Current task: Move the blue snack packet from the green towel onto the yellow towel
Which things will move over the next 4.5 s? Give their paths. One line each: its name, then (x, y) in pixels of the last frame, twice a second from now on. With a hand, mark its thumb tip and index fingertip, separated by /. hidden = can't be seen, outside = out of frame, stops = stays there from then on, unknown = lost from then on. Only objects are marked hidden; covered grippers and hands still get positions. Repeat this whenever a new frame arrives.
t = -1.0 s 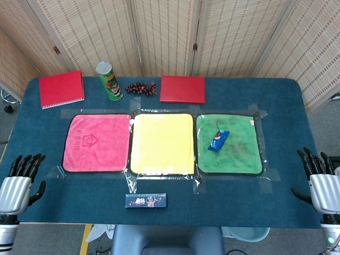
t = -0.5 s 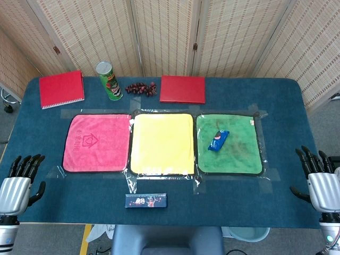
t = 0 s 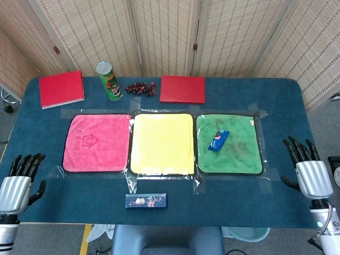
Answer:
blue snack packet: (218, 141) (218, 141) (218, 141) (218, 141) (218, 141) (218, 141) (210, 142) (188, 146) (181, 146) (178, 146)
left robot hand: (44, 181)/(45, 155) (41, 183)/(42, 157) (40, 184)/(41, 158) (40, 185)/(41, 159) (37, 185)/(38, 160) (37, 186)/(38, 160) (37, 186)/(37, 161) (39, 188)/(40, 162) (41, 186)/(43, 161) (43, 184)/(45, 159)
right robot hand: (282, 177)/(283, 140) (251, 156)/(243, 121) (235, 139)/(223, 108) (231, 134)/(218, 105) (233, 134)/(220, 105) (229, 136)/(217, 108) (218, 137)/(205, 110) (195, 138)/(180, 113) (198, 143)/(182, 116) (231, 149)/(217, 118)

